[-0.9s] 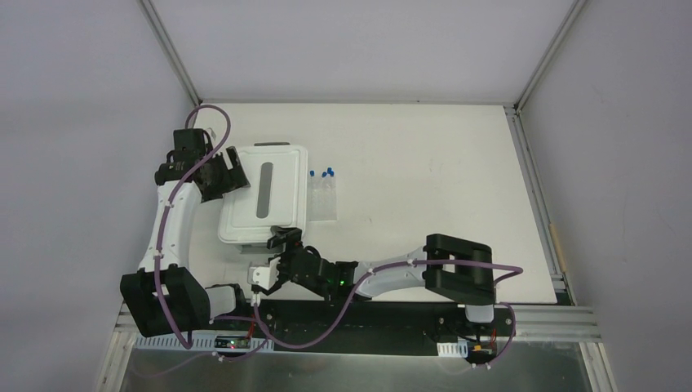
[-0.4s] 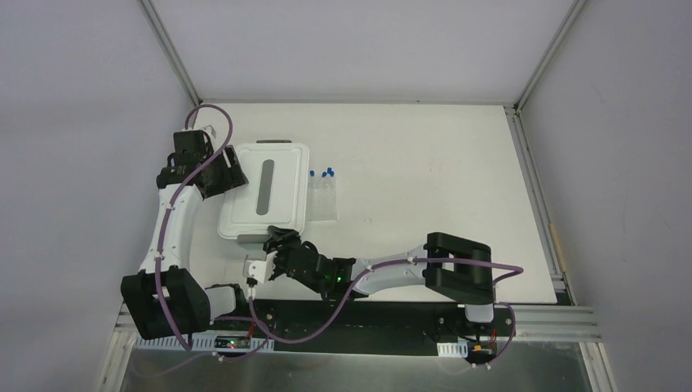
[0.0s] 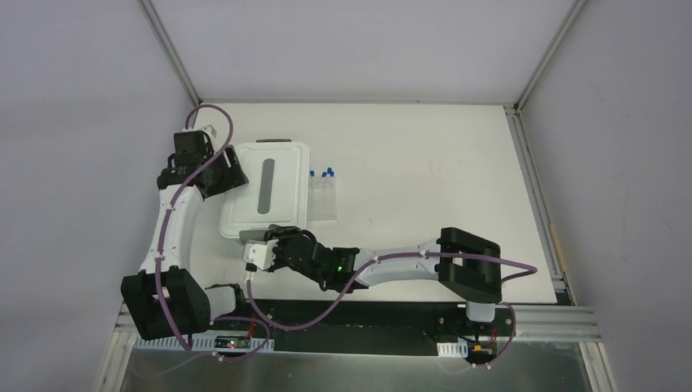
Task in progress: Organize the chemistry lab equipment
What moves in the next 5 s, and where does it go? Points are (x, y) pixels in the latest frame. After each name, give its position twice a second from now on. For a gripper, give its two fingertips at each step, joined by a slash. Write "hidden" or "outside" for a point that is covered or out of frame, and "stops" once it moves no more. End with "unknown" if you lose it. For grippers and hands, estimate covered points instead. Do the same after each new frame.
white lidded storage box: (266, 192) (269, 196) (275, 211) (275, 213) (275, 213) (275, 213) (275, 213) (274, 213) (270, 213) stops
robot's left gripper: (225, 188)/(245, 181) (216, 192)/(245, 182) (211, 168)/(242, 157) (224, 176)/(252, 166) (230, 186)/(258, 177) (238, 184)/(261, 179) (242, 181)/(259, 177) (242, 181)/(259, 177) (240, 178)/(256, 174) stops
robot's right gripper: (269, 239)/(271, 226) (276, 243)/(278, 230) (277, 263)/(280, 250) (280, 274)/(291, 240) (290, 192)/(314, 171) (291, 165)/(314, 159) (283, 166)/(305, 160) (283, 170)/(302, 166) (286, 168)/(295, 165) stops

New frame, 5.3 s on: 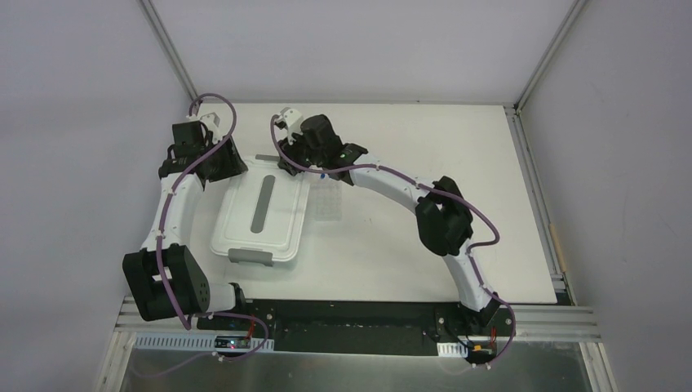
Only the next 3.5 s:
white lidded storage box: (262, 210) (262, 202) (274, 201) (285, 202) (287, 197) stops
robot's left gripper: (234, 172)/(247, 168) (234, 161)/(245, 157) (237, 172)/(249, 167) (239, 176)/(251, 171) (242, 165)/(251, 161) (236, 163)/(252, 156) (213, 150)/(242, 140) (189, 174)/(223, 161)
robot's right gripper: (280, 165)/(289, 156) (280, 153)/(286, 146) (279, 150)/(282, 147) (278, 152)/(282, 147) (280, 145)/(285, 140) (277, 155)/(298, 137) (322, 143)/(348, 137) (431, 151)/(461, 163)

